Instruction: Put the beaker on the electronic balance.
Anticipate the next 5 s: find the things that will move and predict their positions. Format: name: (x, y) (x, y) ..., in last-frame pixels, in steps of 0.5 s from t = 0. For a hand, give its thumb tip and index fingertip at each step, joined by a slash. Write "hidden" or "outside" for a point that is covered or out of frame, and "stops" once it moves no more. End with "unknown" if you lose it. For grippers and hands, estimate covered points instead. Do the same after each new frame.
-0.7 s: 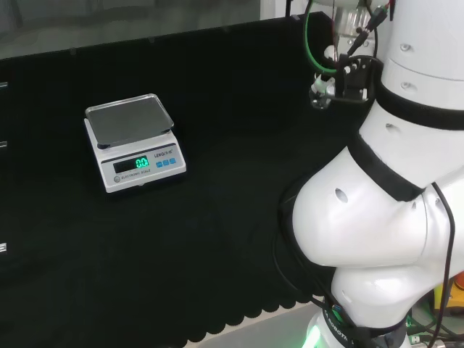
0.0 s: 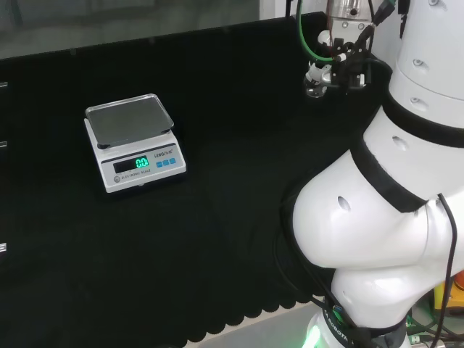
clear glass beaker: (316, 83) (300, 78) (277, 74) (241, 71) (210, 73) (186, 78) (161, 84) (140, 92) (129, 101) (127, 105) (129, 107)
robot hand: (310, 84)/(326, 77) (294, 80)/(310, 72) (271, 75)/(286, 68) (237, 72)/(251, 65) (207, 74)/(219, 66) (183, 80)/(194, 71) (159, 87)/(168, 76) (138, 95)/(146, 83) (128, 103)/(136, 91) (124, 107)/(134, 94) (127, 112)/(136, 98)

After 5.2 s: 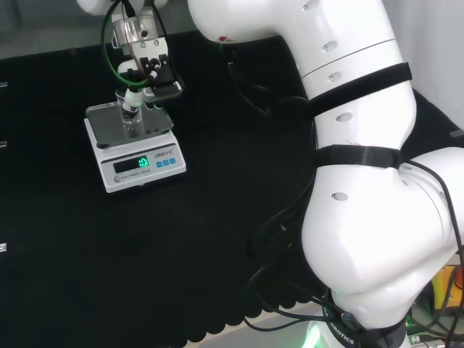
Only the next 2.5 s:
robot hand: (128, 114)/(137, 99) (128, 112)/(137, 99) (128, 112)/(138, 99) (122, 112)/(142, 101) (116, 111)/(145, 102) (110, 110)/(149, 104)

